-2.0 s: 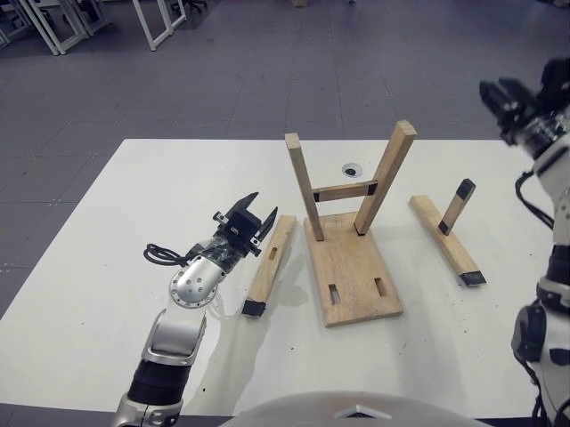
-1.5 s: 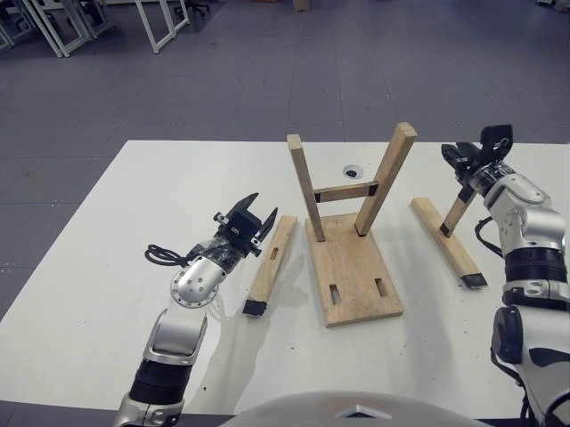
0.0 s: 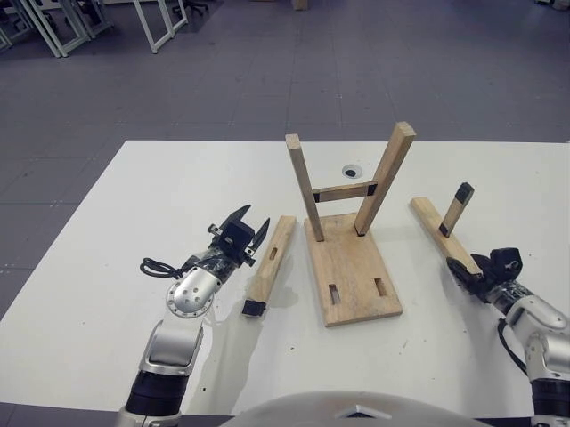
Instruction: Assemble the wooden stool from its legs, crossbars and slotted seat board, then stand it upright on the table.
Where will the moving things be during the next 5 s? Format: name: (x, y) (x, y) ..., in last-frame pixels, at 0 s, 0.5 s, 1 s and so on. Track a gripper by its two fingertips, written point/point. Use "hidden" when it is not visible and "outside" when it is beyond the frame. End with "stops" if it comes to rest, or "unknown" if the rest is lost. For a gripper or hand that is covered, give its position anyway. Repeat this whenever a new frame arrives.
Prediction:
wooden leg with crossbar: (449, 232) (458, 197) (491, 13) (365, 17) (289, 43) (259, 71) (279, 145) (334, 239) (339, 248) (342, 262) (345, 269)
left gripper: (250, 205)/(270, 218) (249, 205)/(269, 218) (212, 107)/(235, 103) (288, 62)/(297, 60) (308, 78)/(319, 75) (287, 89)/(297, 86) (290, 157)/(300, 164) (326, 244)/(336, 264) (332, 251)/(342, 271) (335, 262)/(343, 287) (333, 268)/(339, 299)
right gripper: (447, 258)/(471, 254) (454, 226)/(476, 222) (487, 58)/(511, 59) (395, 74)/(408, 74) (350, 118)/(361, 117) (353, 183)/(355, 172) (368, 241)/(367, 220) (378, 278)/(388, 255) (381, 297)/(390, 273) stops

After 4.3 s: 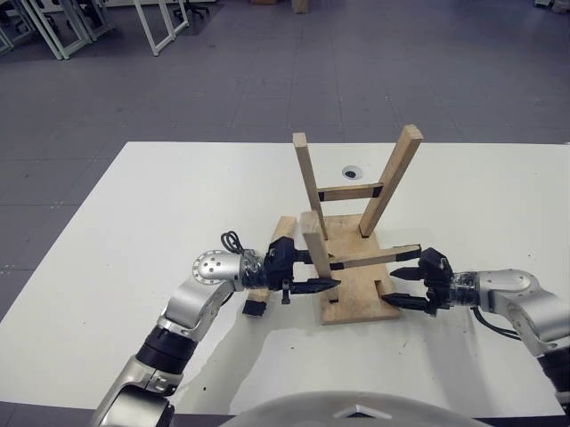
wooden leg with crossbar: (340, 257) (345, 270) (346, 268) (329, 272) (328, 272) (333, 273) (360, 278) (365, 279) stops
slotted wooden leg: (271, 265) (271, 265) (271, 265) (271, 265) (271, 265) (261, 252) (210, 189) (268, 97) (381, 85) (432, 102) (445, 122)
left gripper: (331, 259)/(341, 282) (340, 267)/(346, 294) (323, 269)/(329, 306) (255, 252)/(273, 279) (252, 274)/(272, 291) (239, 279)/(262, 287) (188, 220)/(213, 224) (238, 148)/(262, 154) (307, 155)/(330, 173) (324, 169)/(342, 196) (310, 165)/(324, 195)
right gripper: (380, 297)/(389, 273) (382, 296)/(393, 273) (380, 294)/(392, 272) (370, 301)/(382, 282) (369, 301)/(382, 282) (375, 297)/(387, 278) (406, 273)/(416, 256) (401, 166)/(408, 158) (367, 132)/(366, 123) (365, 165)/(348, 151) (381, 171)/(375, 159)

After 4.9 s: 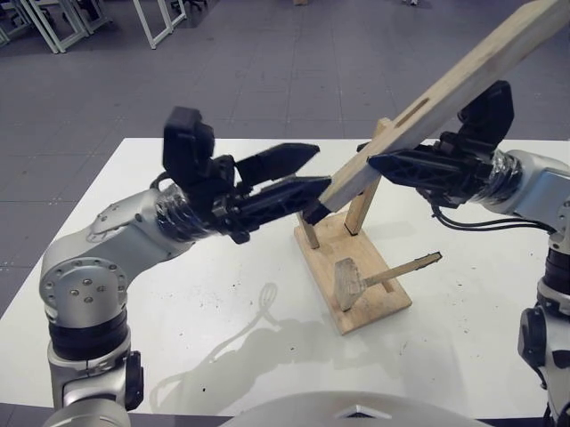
wooden stool seat with two joined legs: (346, 238) (346, 238) (354, 238) (371, 237) (372, 231) (376, 206) (379, 195) (380, 192) (376, 188) (370, 184) (394, 177)
wooden leg with crossbar: (365, 279) (365, 279) (346, 275) (296, 239) (300, 234) (318, 207) (323, 193) (324, 189) (320, 185) (313, 182) (333, 165)
slotted wooden leg: (435, 107) (488, 182) (450, 244) (423, 258) (401, 251) (402, 237) (398, 228) (395, 222) (387, 214) (377, 207) (384, 198)
left gripper: (320, 148)/(332, 181) (273, 236)/(290, 252) (293, 240)/(309, 252) (295, 231)/(310, 242) (282, 227)/(300, 242) (268, 191)/(293, 206) (266, 74)/(300, 105) (331, 136)/(346, 168) (363, 173)/(368, 204) (353, 173)/(358, 203) (305, 65)/(336, 99)
right gripper: (367, 160)/(357, 148) (439, 213)/(447, 204) (414, 277)/(419, 259) (383, 293)/(386, 275) (362, 277)/(372, 263) (365, 257)/(386, 243) (363, 246)/(386, 232) (363, 242)/(384, 228) (359, 236)/(377, 221) (353, 232)/(367, 214) (362, 242)/(381, 228)

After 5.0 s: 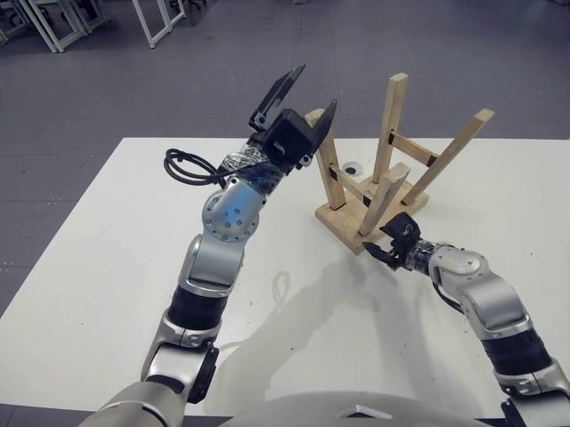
wooden leg with crossbar: (333, 165) (333, 165) (332, 155) (330, 145) (330, 142) (329, 143) (322, 145) (322, 144) (322, 144) (318, 146) (310, 152)
slotted wooden leg: (384, 198) (384, 198) (353, 188) (327, 180) (319, 180) (323, 181) (338, 185) (337, 184) (337, 183) (332, 186) (319, 193)
left gripper: (305, 65)/(336, 99) (251, 63)/(287, 92) (309, 101)/(340, 118) (339, 107)/(366, 113) (276, 30)/(301, 31) (275, 105)/(288, 124) (263, 83)/(282, 96) (269, 105)/(291, 115) (294, 133)/(310, 148) (314, 156)/(323, 176) (308, 164)/(317, 181)
right gripper: (362, 242)/(381, 228) (394, 213)/(418, 196) (373, 213)/(396, 196) (362, 218)/(383, 199) (394, 227)/(412, 205) (439, 194)/(460, 171) outside (444, 28)/(475, 26) (453, 49)/(482, 46) (465, 77)/(491, 71) (472, 91)/(494, 83)

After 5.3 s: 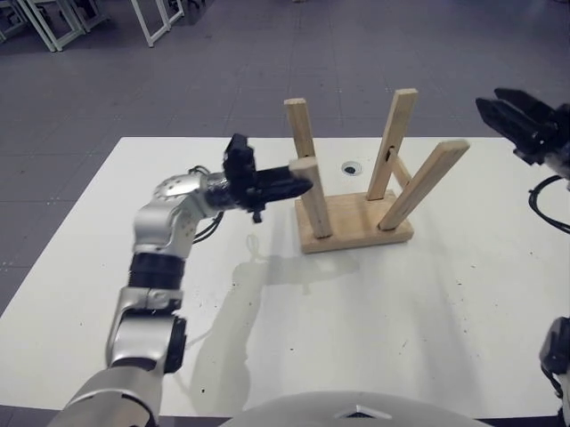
wooden stool seat with two joined legs: (382, 189) (364, 211) (373, 230) (382, 251) (370, 250) (358, 248) (351, 247) (350, 246) (351, 216) (351, 158) (344, 134)
wooden leg with crossbar: (305, 156) (286, 177) (292, 193) (298, 219) (288, 229) (278, 239) (273, 246) (275, 243) (282, 218) (284, 162) (293, 136)
slotted wooden leg: (312, 197) (282, 228) (281, 228) (284, 224) (278, 221) (273, 218) (269, 216) (270, 213) (276, 172) (286, 168) (286, 179)
left gripper: (305, 169)/(313, 184) (271, 204)/(277, 223) (266, 193)/(273, 209) (261, 180)/(269, 193) (247, 200)/(254, 214) (233, 219)/(240, 235) (239, 246)/(246, 267) (270, 275)/(276, 301) (259, 227)/(265, 241) (263, 152)/(269, 144) (272, 126)/(271, 94)
right gripper: (476, 100)/(495, 90) (454, 192)/(447, 168) (418, 198)/(408, 183) (438, 172)/(427, 166) (436, 204)/(431, 194) (435, 237)/(434, 222) (422, 264)/(425, 244) (397, 278)/(401, 254) (421, 231)/(427, 216) (415, 133)/(422, 144) (393, 88)/(401, 126)

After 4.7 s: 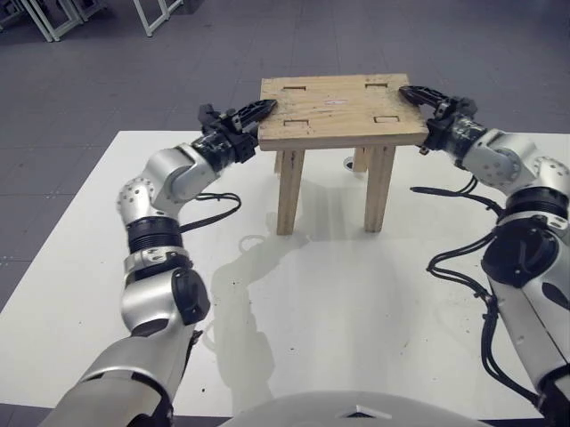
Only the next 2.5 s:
wooden stool seat with two joined legs: (349, 132) (341, 136) (341, 136) (347, 149) (362, 142) (359, 149)
wooden leg with crossbar: (284, 134) (298, 138) (298, 138) (296, 148) (296, 146) (295, 154)
slotted wooden leg: (290, 181) (282, 178) (282, 178) (289, 188) (300, 191) (299, 196)
left gripper: (272, 124)/(277, 102) (272, 128)/(267, 89) (199, 0)/(226, 0) (269, 82)/(297, 79) (224, 65)/(256, 58) (181, 170)/(216, 172)
right gripper: (399, 89)/(407, 114) (389, 88)/(397, 133) (453, 12)/(472, 12) (362, 78)/(400, 70) (407, 46)/(448, 39) (450, 161)/(499, 160)

